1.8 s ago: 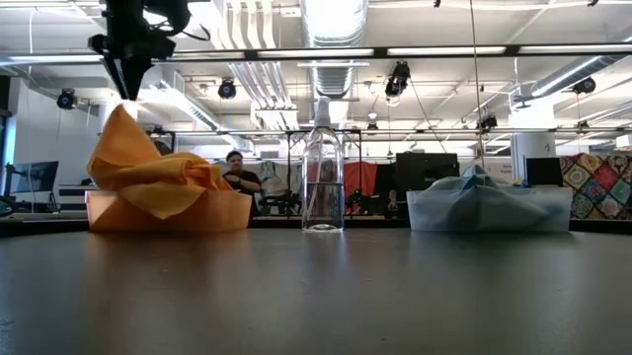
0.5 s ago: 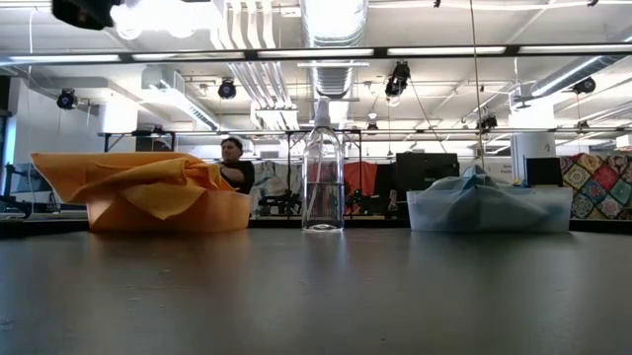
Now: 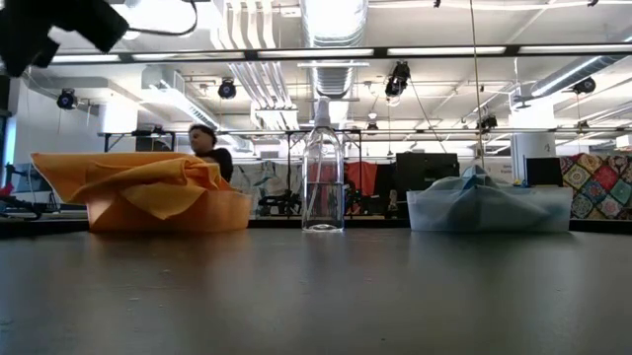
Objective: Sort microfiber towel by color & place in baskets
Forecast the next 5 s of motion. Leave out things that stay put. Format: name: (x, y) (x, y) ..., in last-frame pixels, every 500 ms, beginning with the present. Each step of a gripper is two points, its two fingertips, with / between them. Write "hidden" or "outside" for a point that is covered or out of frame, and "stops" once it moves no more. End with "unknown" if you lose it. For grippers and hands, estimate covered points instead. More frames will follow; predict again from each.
blue microfiber towel with tag: hidden hidden hidden hidden hidden hidden hidden (47, 146) (153, 122) (218, 84) (268, 44)
robot's left gripper: (7, 71)/(14, 57) outside outside outside outside outside outside outside outside outside outside

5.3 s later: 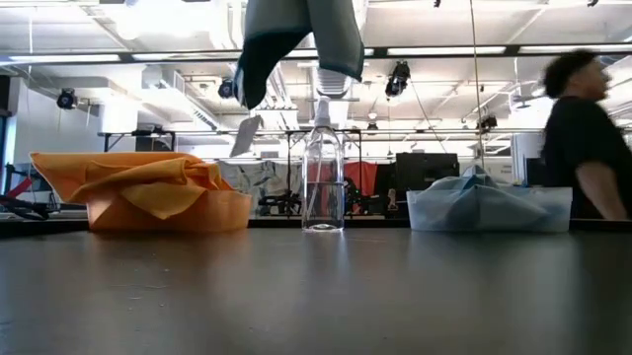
blue microfiber towel with tag: (298, 20) (311, 15) (318, 11) (317, 8) (316, 5) (311, 3) (305, 2) (315, 2) (324, 0) (369, 9) (411, 32)

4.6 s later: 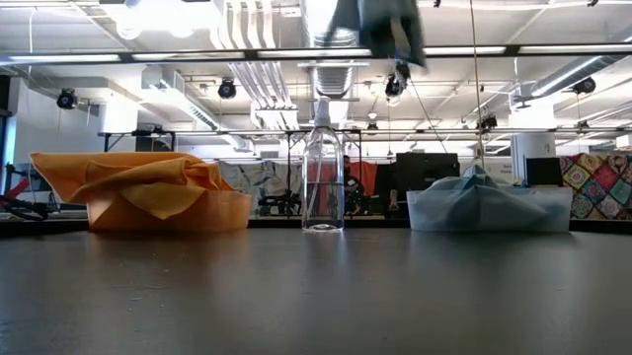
blue microfiber towel with tag: (380, 12) (418, 38) (456, 63) (485, 89) (477, 112) (468, 136) (467, 154) (471, 169) (475, 184) stops
robot's right gripper: outside outside (467, 0)/(468, 0) (482, 34)/(483, 34) (469, 53)/(469, 53) (459, 68)/(461, 67) (466, 74)/(477, 71) (424, 65)/(433, 68) outside/(375, 10) outside outside

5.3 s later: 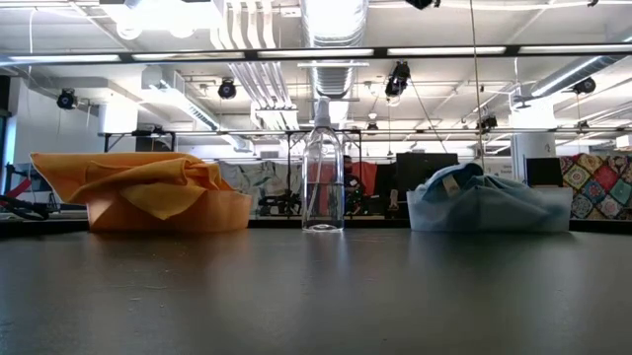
robot's right gripper: outside outside outside outside outside outside outside outside/(473, 4) (481, 20)/(475, 33) (481, 28)/(475, 41) (481, 49)/(475, 61)

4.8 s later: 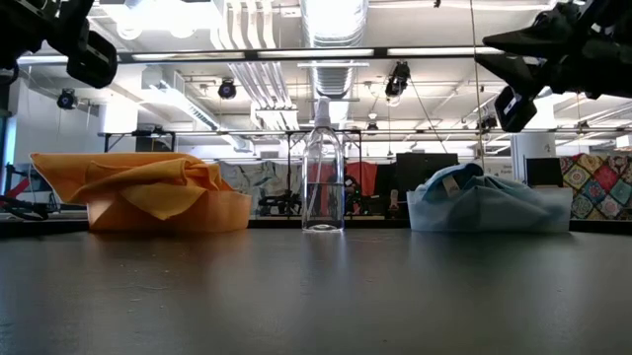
robot's left gripper: outside outside outside outside (98, 0)/outside (100, 30)/(68, 9) stops
robot's right gripper: (481, 43)/(475, 54) (480, 52)/(476, 64) (484, 47)/(478, 61) (509, 9)/(501, 23) outside outside outside/(514, 3) stops

